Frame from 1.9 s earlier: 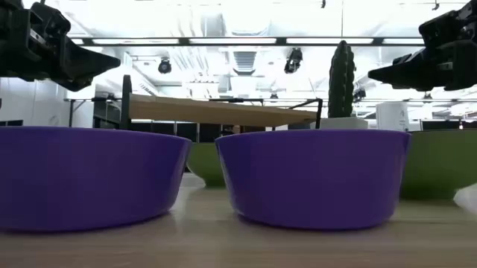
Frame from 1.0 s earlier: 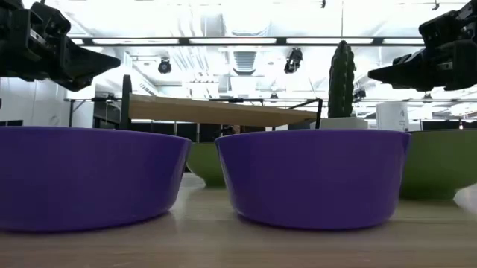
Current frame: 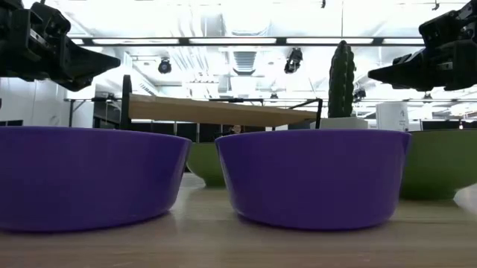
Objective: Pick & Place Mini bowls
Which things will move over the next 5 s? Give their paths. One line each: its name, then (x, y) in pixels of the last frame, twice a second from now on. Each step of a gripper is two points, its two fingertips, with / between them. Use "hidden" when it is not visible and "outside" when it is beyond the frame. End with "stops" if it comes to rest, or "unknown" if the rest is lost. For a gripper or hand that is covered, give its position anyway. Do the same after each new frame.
purple plastic bowl: hidden hidden hidden hidden hidden hidden hidden hidden hidden (300, 65) (287, 53)
robot's right gripper: (368, 75)/(368, 75) (368, 74)/(368, 74) (370, 57)/(370, 57) (366, 40)/(363, 44) (384, 79)/(379, 86) (389, 119)/(382, 120) (390, 155)/(384, 154) (386, 161)/(381, 160) (378, 158)/(378, 158) (335, 93)/(335, 93) (292, 42)/(292, 42)

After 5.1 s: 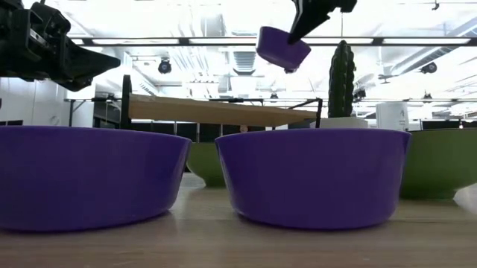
purple plastic bowl: (282, 48) (271, 71) (266, 91) (270, 100) stops
robot's right gripper: (289, 44)/(289, 44) (273, 66)/(273, 66) (267, 83)/(267, 83) (274, 94)/(274, 94) (272, 94)/(272, 94) (273, 88)/(272, 88) (268, 59)/(265, 60) (286, 14)/(277, 20) outside (368, 25)/(343, 35) (417, 90)/(385, 96)

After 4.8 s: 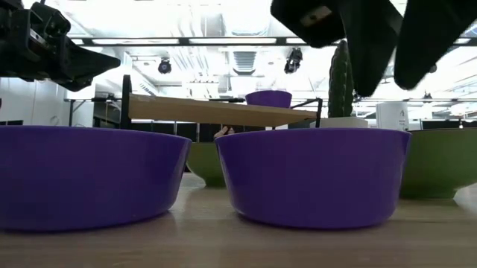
purple plastic bowl: (313, 178) (313, 178) (314, 178) (314, 178) (316, 167) (302, 128) (284, 83) (265, 39) (267, 57) (269, 76) (270, 91)
robot's right gripper: (397, 82)/(367, 88) (428, 94)/(394, 99) (423, 131)/(391, 132) (411, 151)/(387, 150) (387, 157)/(383, 157) (318, 37)/(318, 37) (273, 15)/(273, 15) (268, 30)/(268, 30) (270, 56)/(270, 56) (265, 71)/(265, 71) (269, 85)/(269, 85)

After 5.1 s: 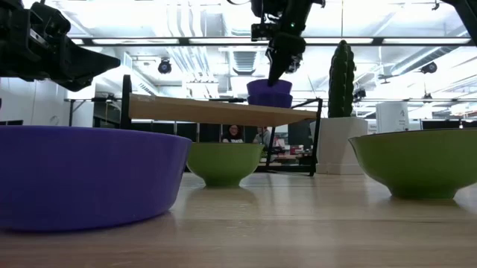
purple plastic bowl: (270, 91) (271, 95) (269, 95) (269, 95) (269, 95) (269, 95) (269, 98) stops
robot's right gripper: (269, 85)/(269, 85) (270, 89)/(270, 89) (269, 85)/(268, 85) (265, 75)/(265, 75) (265, 80)/(265, 80) (266, 82)/(266, 82) (266, 83)/(266, 83) (265, 81)/(265, 81) (251, 55)/(251, 55) (223, 9)/(216, 11) outside/(200, 2)

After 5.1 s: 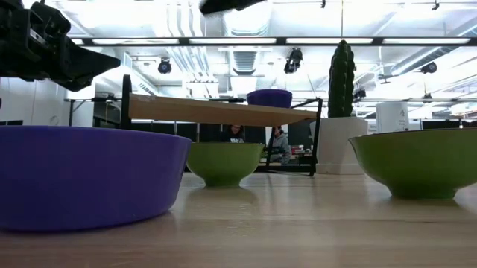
green bowl: (427, 162) (427, 162) (427, 162) (427, 162) (414, 161) (387, 142) (323, 97) (266, 63) (245, 56) (229, 52) (224, 59)
robot's right gripper: (221, 2)/(208, 12) (343, 68)/(326, 77) (426, 83)/(410, 92) (472, 137)/(454, 139) (454, 153)/(450, 152) (420, 138)/(419, 138) (341, 78)/(340, 78) (271, 43)/(270, 43) (247, 38)/(247, 38) (241, 47)/(241, 47) (236, 56)/(236, 56)

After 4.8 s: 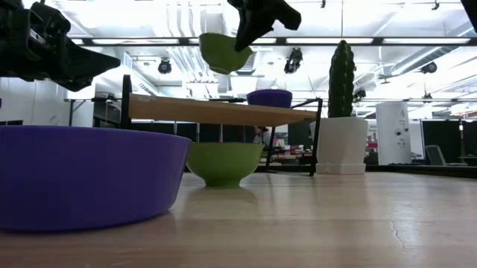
green bowl: (224, 53) (224, 69) (214, 73) (206, 78) (210, 89) stops
robot's right gripper: (237, 48)/(237, 48) (239, 66)/(239, 66) (227, 69)/(227, 69) (221, 72)/(221, 72) (225, 85)/(225, 85) (226, 86)/(224, 85) (227, 75)/(221, 73) (244, 49)/(242, 50) outside outside outside

